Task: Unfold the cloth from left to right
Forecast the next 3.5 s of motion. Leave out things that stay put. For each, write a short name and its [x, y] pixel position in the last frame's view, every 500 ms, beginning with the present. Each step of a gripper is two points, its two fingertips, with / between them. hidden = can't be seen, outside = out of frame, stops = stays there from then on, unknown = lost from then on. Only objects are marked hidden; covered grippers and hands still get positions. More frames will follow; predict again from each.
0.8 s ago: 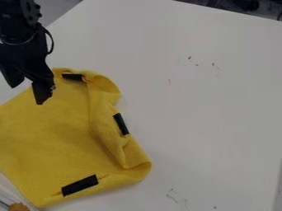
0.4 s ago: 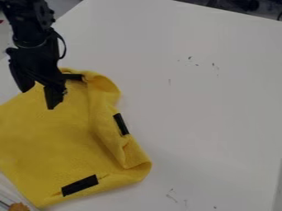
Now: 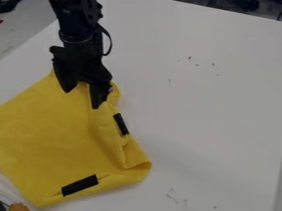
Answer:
yellow cloth with black tabs: [65, 138] [65, 138] [65, 138] [65, 138] [66, 137] [73, 133] [80, 132] [84, 132]
black robot gripper: [67, 92]/[95, 108] [92, 111]/[120, 124] [109, 126]/[137, 136] [115, 131]/[133, 138] [122, 127]/[129, 130] [143, 110]/[149, 113] [163, 112]/[168, 115] [172, 106]/[188, 112]

